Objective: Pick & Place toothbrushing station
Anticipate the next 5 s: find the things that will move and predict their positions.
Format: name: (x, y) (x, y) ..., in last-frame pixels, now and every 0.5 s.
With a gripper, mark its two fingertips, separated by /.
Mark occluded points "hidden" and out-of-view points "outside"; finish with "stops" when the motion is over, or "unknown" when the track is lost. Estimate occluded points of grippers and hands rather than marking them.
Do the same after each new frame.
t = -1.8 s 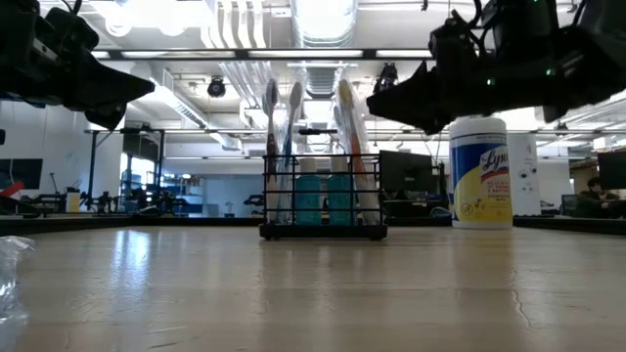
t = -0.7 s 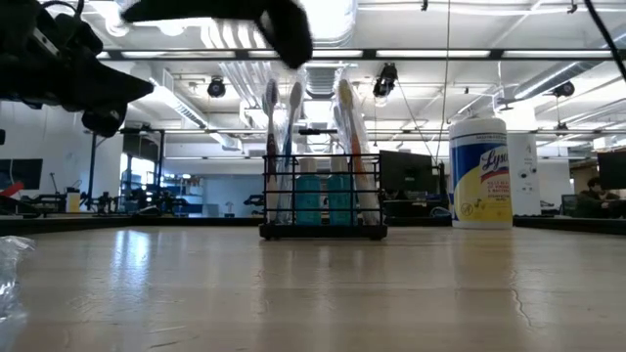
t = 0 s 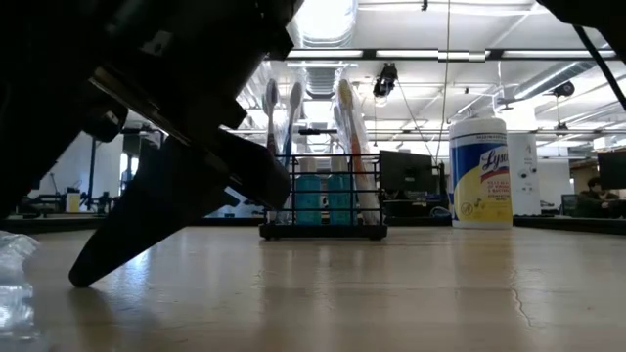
plastic-wrapped blue and white toothbrush: (8, 280) (159, 305) (196, 264) (222, 56) hidden (278, 7) (280, 19) (281, 22) (282, 20) (283, 20) (277, 33)
robot's left gripper: (141, 96)/(141, 95) (141, 98)/(141, 98) (140, 98)/(139, 97) (134, 94)/(134, 93) (124, 82)/(122, 81) (145, 61)/(145, 60) (195, 48)/(192, 43) (253, 5)/outside outside outside outside
robot's right gripper: outside/(77, 283) (116, 343)/(189, 321) (176, 296)/(180, 295) (197, 59)/(199, 60) outside (269, 12)/(269, 13) (274, 10)/(274, 11) (273, 8)/(273, 9) stops

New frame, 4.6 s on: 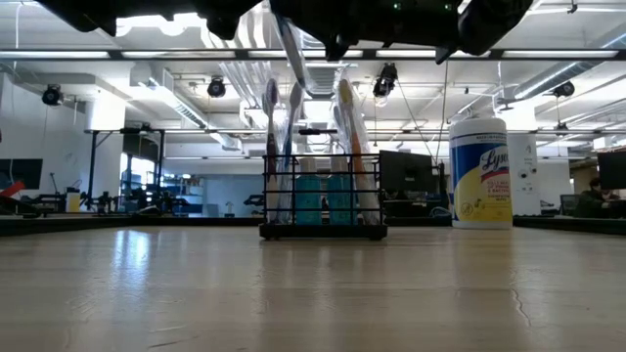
plastic-wrapped blue and white toothbrush: (283, 20) (275, 37) (268, 54) (268, 85) (273, 125) (279, 147) (282, 147) (279, 150) stops
robot's left gripper: outside outside outside (273, 40)/(273, 40) (288, 86)/(288, 86) (292, 127)/(293, 127) (285, 89)/(285, 85) (261, 51)/(259, 43) (200, 33)/(197, 30) (174, 55)/(174, 55) (148, 52)/(148, 52)
robot's right gripper: (273, 8)/(273, 8) outside/(275, 10) outside (397, 23)/(397, 24) (410, 43)/(410, 44) (410, 44)/(410, 44) (410, 44)/(410, 44) (410, 44)/(410, 44) (429, 31)/(428, 31) (473, 34)/(473, 35) (478, 48)/(477, 48)

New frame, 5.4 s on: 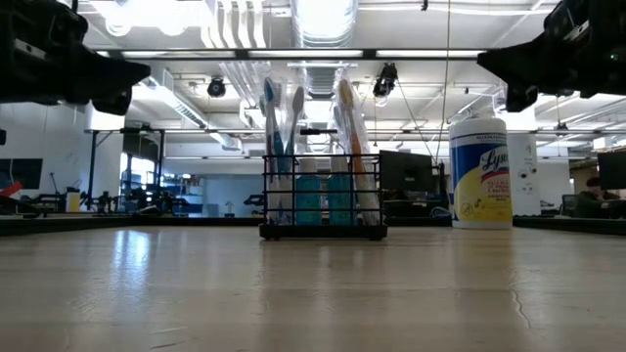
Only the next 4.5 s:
robot's right gripper: (477, 56)/(476, 57) (488, 68)/(487, 69) (487, 74)/(486, 75) stops

